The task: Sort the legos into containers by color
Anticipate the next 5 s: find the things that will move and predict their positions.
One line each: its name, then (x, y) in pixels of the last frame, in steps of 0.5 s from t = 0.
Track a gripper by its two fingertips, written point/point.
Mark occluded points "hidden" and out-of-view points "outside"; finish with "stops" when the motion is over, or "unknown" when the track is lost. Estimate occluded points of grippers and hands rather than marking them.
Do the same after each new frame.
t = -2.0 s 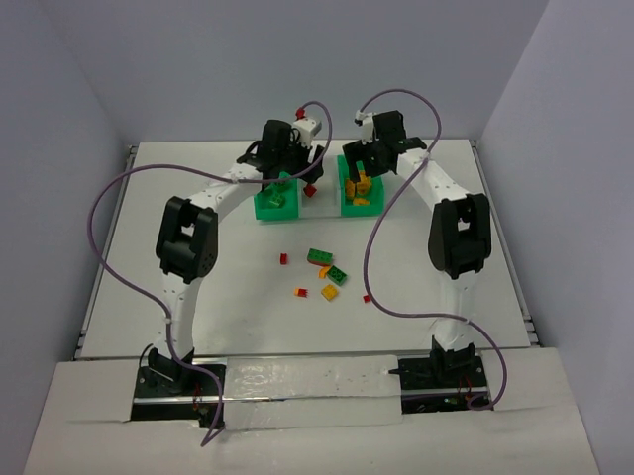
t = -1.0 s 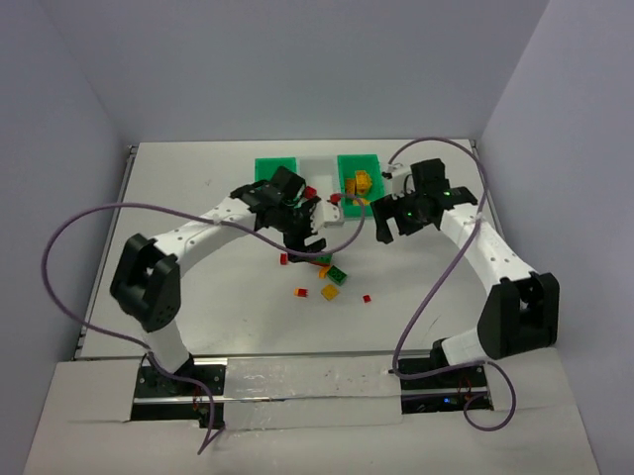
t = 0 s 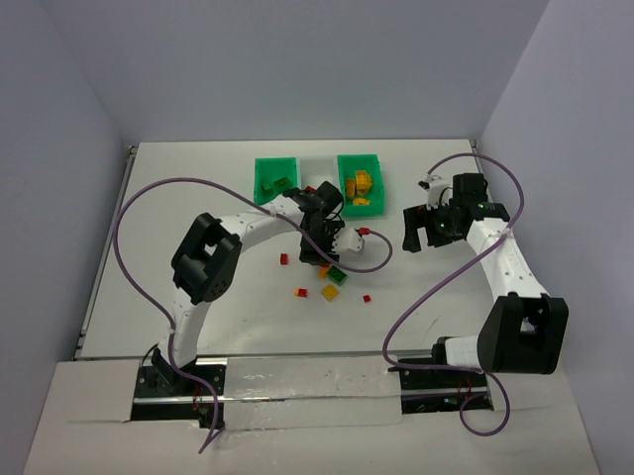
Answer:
long green brick: hidden hidden (315, 248) (306, 232) (300, 222) (300, 222) (297, 219) (279, 192) (269, 175) (275, 178) (282, 184)
long curved red brick: (319, 261) (318, 260) (315, 254) (309, 237) (306, 226) (305, 225) (304, 222) (312, 191) (317, 173) hidden (324, 197)
robot's left gripper: (319, 245)/(315, 265) (322, 253)/(320, 262) (317, 235)/(317, 245) (298, 217)/(299, 224) (302, 218)/(302, 224) (302, 217)/(303, 223) (299, 216)/(299, 221) (260, 185)/(264, 190) (266, 176)/(273, 180) (264, 161)/(283, 167) (253, 143)/(278, 151)
robot's right gripper: (404, 247)/(432, 239) (404, 247)/(432, 240) (395, 234)/(419, 226) (335, 228)/(345, 211) (308, 228)/(314, 213) (304, 227)/(307, 216) (303, 227)/(304, 221) (322, 216)/(327, 210) (313, 170)/(323, 165) (311, 179)/(321, 173) (308, 182)/(331, 167)

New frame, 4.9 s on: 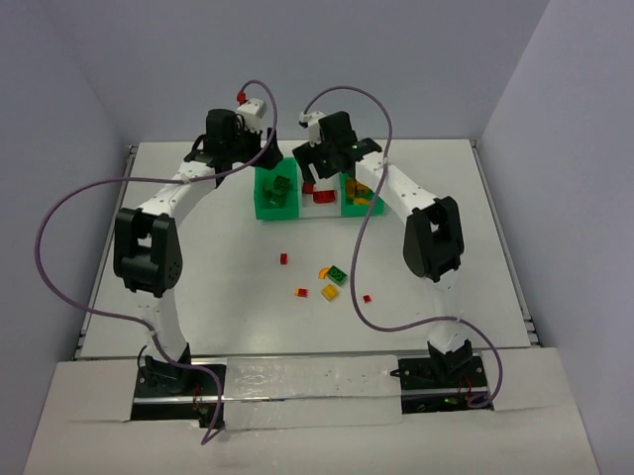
short green studded brick: (337, 275) (337, 275) (337, 275) (336, 272) (321, 242) (283, 180) hidden (284, 177) stops
robot's left gripper: (259, 149)/(282, 156) (225, 156)/(254, 170) (227, 180)/(255, 191) (227, 180)/(255, 191) (219, 182)/(248, 192) (197, 179)/(221, 179) (196, 180)/(221, 182) (202, 183)/(230, 189) (197, 185)/(227, 190) (197, 187)/(227, 192) (213, 195)/(240, 205)
robot's right gripper: (304, 179)/(327, 166) (330, 246)/(349, 227) (332, 278)/(350, 261) (334, 282)/(347, 269) (316, 245)/(324, 238) (269, 183)/(278, 177) (265, 191)/(288, 177) (322, 262)/(343, 245) (324, 307)/(340, 288) (329, 297)/(334, 290) (353, 196)/(363, 190)

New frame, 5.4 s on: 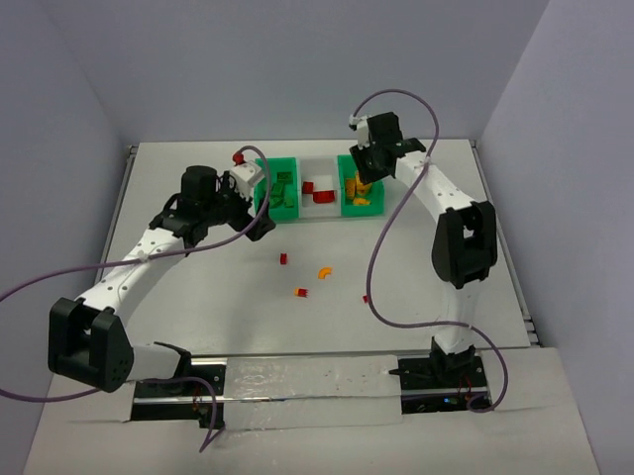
robot's left gripper: (252, 205)/(275, 224) (257, 211)/(277, 232) (239, 206)/(258, 221) (240, 207)/(258, 223) (240, 211)/(257, 227) stops
robot's right gripper: (362, 179)/(372, 175) (353, 191)/(376, 179) (321, 267)/(330, 248) (312, 294)/(317, 277) (304, 298)/(309, 282) (301, 298)/(305, 284) (299, 297)/(303, 284) (298, 297)/(301, 284) (299, 299)/(303, 284) (301, 298)/(304, 284) (306, 295)/(307, 290)

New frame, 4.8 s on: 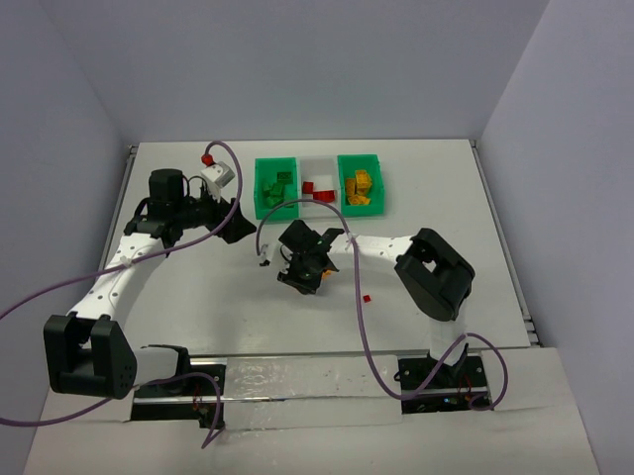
tiny orange-yellow brick: hidden (294, 266) (292, 273) (291, 275) (289, 275) (288, 274) (286, 269) (282, 261) (278, 253) stops
small red slope piece: hidden (299, 267) (297, 274) (296, 276) (295, 276) (296, 274) (301, 264) hidden hidden (307, 205) (307, 205)
robot's left gripper: (238, 212)/(256, 227) (241, 223)/(254, 237) (270, 241)/(274, 263) (284, 261)/(284, 282) (287, 263)/(286, 283) (288, 266)/(288, 277) (288, 271)/(288, 272) (278, 260)/(279, 261) (277, 252)/(277, 253) stops
robot's right gripper: (302, 293)/(304, 287) (305, 278)/(306, 273) (296, 280)/(297, 275) (294, 281)/(295, 276) (293, 280)/(293, 276) (292, 280)/(292, 276) (294, 279)/(294, 274) (313, 240)/(315, 237) (311, 193)/(315, 191) (308, 200)/(328, 185) (302, 234)/(306, 210)

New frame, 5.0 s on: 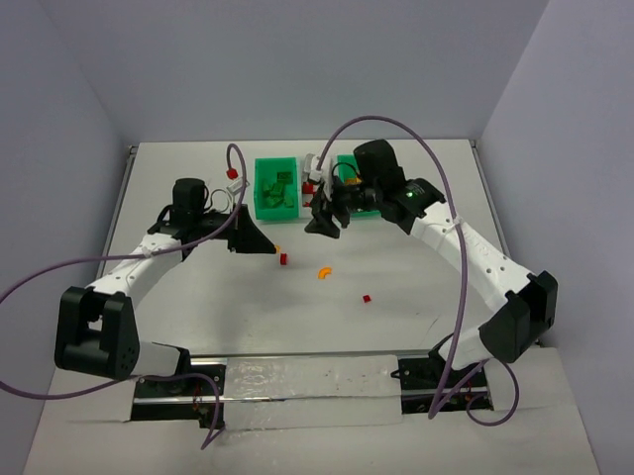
tiny orange-yellow brick: (276, 248) (277, 252) (278, 251) hidden hidden hidden (361, 188) hidden (361, 191) stops
robot's left gripper: (276, 248)/(276, 249) (276, 251)/(276, 251) (277, 250)/(277, 250) (279, 249)/(279, 249) (262, 228)/(267, 230) (231, 198)/(253, 208) (229, 200)/(251, 210) (229, 202)/(251, 213) (235, 212)/(254, 226) (237, 216)/(255, 231) (237, 217)/(255, 232)
robot's right gripper: (305, 229)/(309, 206) (286, 272)/(284, 245) (279, 262)/(281, 239) (277, 255)/(277, 247) (294, 245)/(296, 238) (355, 186)/(361, 182) (354, 174)/(369, 165) (365, 211)/(378, 199) (373, 309)/(373, 293) (367, 308)/(363, 291) (365, 306)/(362, 294)

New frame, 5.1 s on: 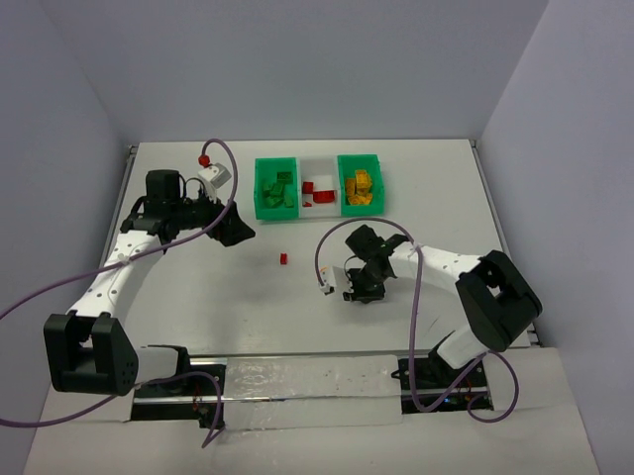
curved orange-yellow piece: (324, 272) (324, 272) (324, 272) (324, 272) (324, 272) (324, 272) (323, 272) (322, 271) (347, 221) (366, 182) (365, 182)
robot's left gripper: (237, 217)/(255, 232) (238, 218)/(256, 232) (238, 207)/(256, 221) (237, 200)/(256, 215) (242, 202)/(258, 218) (241, 204)/(257, 220) (240, 204)/(257, 220) (240, 204)/(257, 220) (240, 204)/(257, 220) (237, 199)/(255, 214) (243, 218)/(260, 234)
robot's right gripper: (364, 302)/(363, 296) (318, 225)/(318, 219) (310, 179)/(313, 174) (314, 198)/(322, 182) (331, 268)/(328, 251) (330, 275)/(329, 259) (328, 275)/(328, 264) (327, 272)/(326, 268) (332, 252)/(332, 248) (375, 176)/(377, 172) (368, 186)/(377, 173)

